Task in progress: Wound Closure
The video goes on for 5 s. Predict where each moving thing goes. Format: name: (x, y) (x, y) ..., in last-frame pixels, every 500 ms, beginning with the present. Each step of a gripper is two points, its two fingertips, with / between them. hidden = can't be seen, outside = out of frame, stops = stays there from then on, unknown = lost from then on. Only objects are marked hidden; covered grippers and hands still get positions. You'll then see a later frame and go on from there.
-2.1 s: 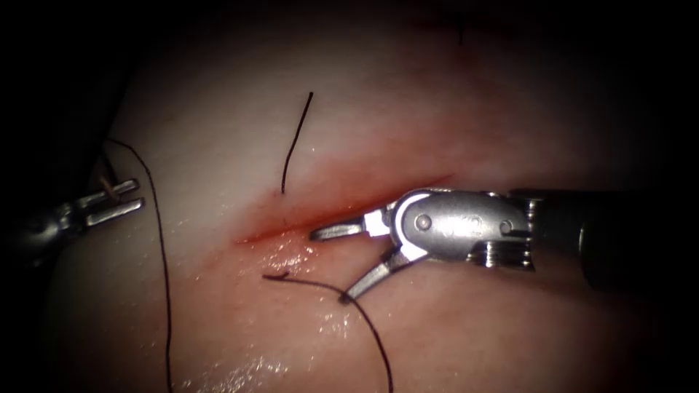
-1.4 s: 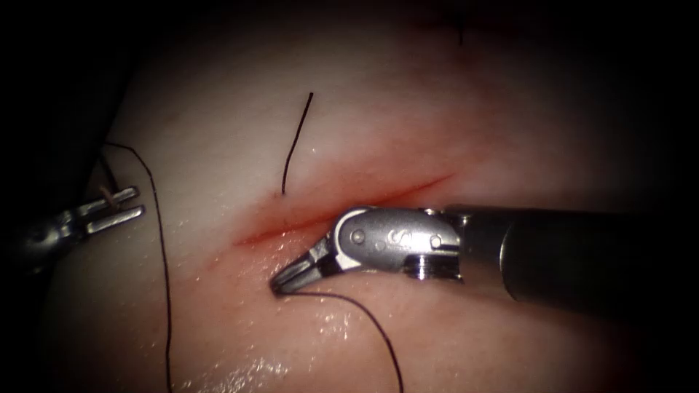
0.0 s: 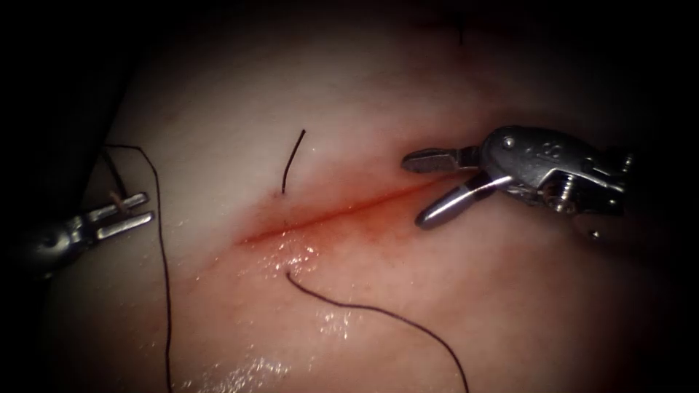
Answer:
curved suture needle: (115, 183) (117, 186) (116, 187) (114, 189) (113, 190) (112, 192) (112, 192) (113, 192) (120, 185) (145, 136) (170, 87)
black suture thread: (256, 279) (256, 279) (256, 279) (255, 279) (255, 279) (254, 281) (253, 280) (252, 276) (253, 271) (262, 263) (270, 255)
left gripper: (146, 196)/(153, 216) (148, 200)/(155, 220) (146, 201)/(152, 221) (144, 203)/(150, 222) (142, 204)/(149, 223) (142, 206)/(149, 225) (143, 207)/(149, 226) (145, 207)/(151, 226) (151, 199)/(159, 218) (173, 143)/(179, 161) (194, 87)/(200, 104)
right gripper: (403, 163)/(418, 224) (341, 145)/(338, 165) (292, 146)/(289, 151) (276, 142)/(274, 147) (273, 138)/(273, 145) (266, 142)/(265, 153) (261, 137)/(261, 150) (264, 116)/(264, 129) (274, 94)/(274, 109) (302, 62)/(303, 92) (330, 29)/(332, 75)

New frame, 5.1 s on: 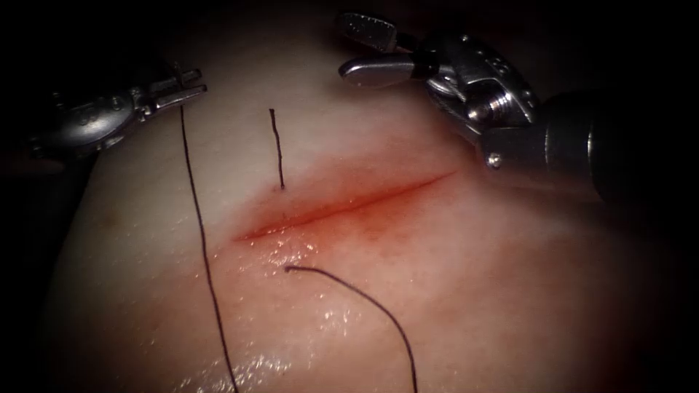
curved suture needle: (177, 74) (293, 90) stops
black suture thread: (272, 253) (272, 233) (272, 233) (272, 233) (272, 233) (271, 233) (261, 232) (253, 230) (249, 229) (245, 228) (241, 229)
left gripper: (200, 72)/(205, 88) (194, 52)/(248, 136) (164, 112)/(216, 227) (336, 300)/(336, 358) (393, 340)/(385, 383) (405, 378)/(400, 392) (387, 374)/(386, 381) (370, 353)/(369, 364) (353, 338)/(352, 350) (339, 329)/(338, 341) (328, 329)/(327, 341)
right gripper: (337, 21)/(340, 71) (351, 56)/(359, 119) (357, 81)/(366, 144) (364, 77)/(374, 141) (369, 84)/(379, 146) (371, 91)/(381, 154) (367, 145)/(386, 214) (342, 193)/(366, 264) (303, 216)/(328, 284) (279, 239)/(300, 293) (277, 265)/(285, 286)

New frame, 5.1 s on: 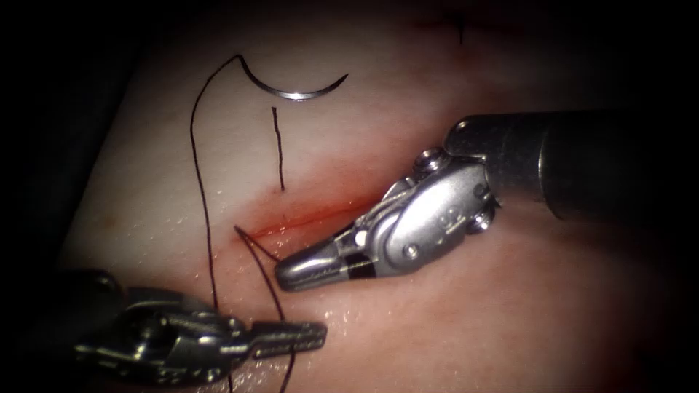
black suture thread: (240, 229) (239, 229) (242, 229) (250, 227) (257, 225) (263, 224) (264, 222) (262, 222) (240, 225) (214, 203) (207, 191)
left gripper: (325, 329)/(324, 341) (323, 328)/(322, 340) (322, 320)/(320, 348) (311, 291)/(305, 378) (338, 314)/(324, 380) (365, 337)/(344, 382) (350, 352)/(325, 389) (327, 362)/(318, 379) (200, 353)/(199, 365) (147, 315)/(147, 327) (134, 293)/(136, 305)
right gripper: (276, 270)/(282, 285) (246, 237)/(269, 304) (240, 263)/(261, 311) (279, 244)/(284, 259) (299, 214)/(303, 229) (318, 184)/(322, 198) (328, 174)/(331, 188) (329, 176)/(332, 190) (324, 207)/(348, 269) (352, 167)/(360, 194) (259, 140)/(263, 155)

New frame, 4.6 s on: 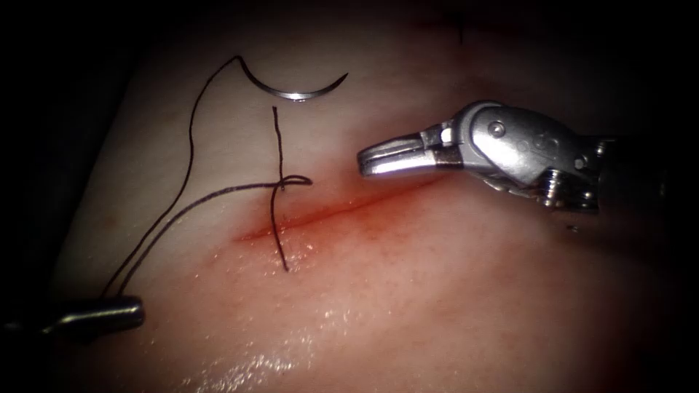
black suture thread: (209, 198) (206, 189) (223, 174) (234, 183) (232, 188) (231, 193) (231, 196) (232, 196) (233, 188) (236, 183) (240, 182)
left gripper: (141, 306)/(142, 318) (132, 289)/(134, 301) (213, 203)/(214, 215) (265, 219)/(266, 231) (263, 207)/(264, 219) (261, 195)/(261, 206) (261, 200)/(262, 211) (267, 221)/(268, 231) (281, 201)/(282, 212) (287, 185)/(289, 197) (294, 180)/(295, 192)
right gripper: (359, 155)/(362, 170) (234, 136)/(238, 151) (212, 175)/(216, 189) (191, 124)/(201, 198) (208, 162)/(226, 232) (225, 200)/(251, 266) (240, 206)/(263, 268) (253, 165)/(256, 221) (266, 130)/(250, 180) (277, 112)/(251, 158) (291, 109)/(261, 153)

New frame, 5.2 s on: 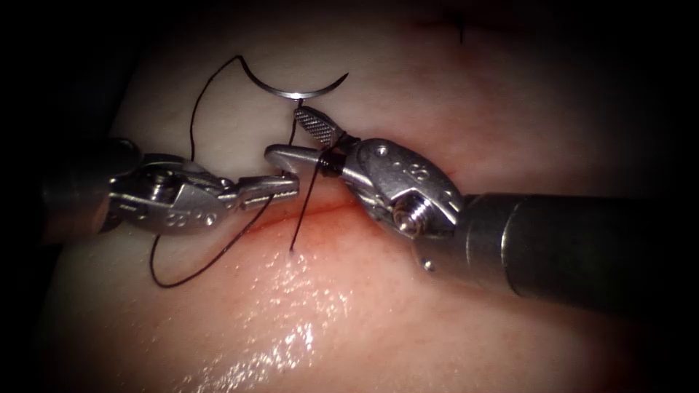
black suture thread: (242, 182) (249, 180) (251, 187) (250, 185) (245, 180) (242, 177) (239, 186) (237, 198) (238, 202) (239, 181) (235, 155)
left gripper: (297, 180)/(298, 192) (308, 175)/(308, 188) (324, 198)/(324, 210) (324, 194)/(325, 206) (318, 181)/(318, 193) (312, 183)/(312, 195) (287, 188)/(287, 200) (265, 179)/(265, 191) (265, 153)/(265, 165) (263, 83)/(263, 95) (240, 17)/(241, 29)
right gripper: (297, 109)/(266, 153) (313, 108)/(278, 146) (330, 122)/(293, 161) (321, 115)/(284, 151) (300, 106)/(264, 137) (289, 105)/(270, 120) (281, 132)/(274, 140) (279, 182)/(272, 193) (288, 239)/(282, 251) (301, 254)/(295, 266) (311, 263)/(305, 274)

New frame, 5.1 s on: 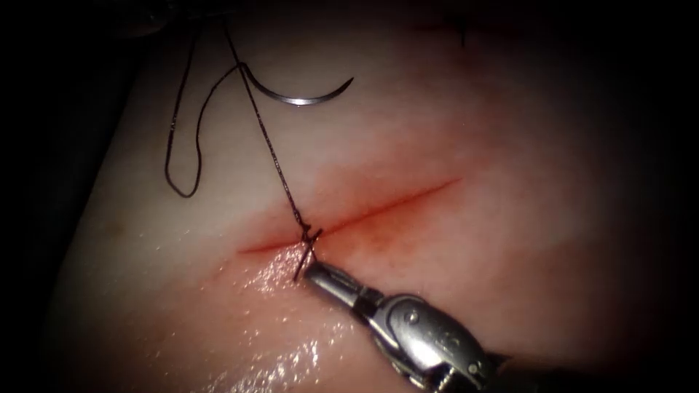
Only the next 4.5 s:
black suture thread: (234, 150) (235, 148) (239, 146) (247, 150) (246, 141) (242, 135) (234, 141) (229, 147) stops
left gripper: (236, 4)/(237, 15) (235, 1)/(236, 7) (242, 0)/(243, 1) (246, 0)/(247, 0) (247, 0)/(249, 0) (245, 0)/(246, 0) (229, 0)/(231, 7) (221, 9)/(223, 21) (224, 17)/(227, 31) (229, 23)/(231, 36)
right gripper: (313, 264)/(307, 275) (306, 269)/(300, 280) (305, 287)/(298, 298) (311, 312)/(303, 323) outside outside (320, 297)/(289, 348) (318, 257)/(283, 312) (317, 270)/(290, 308) (318, 291)/(304, 310)

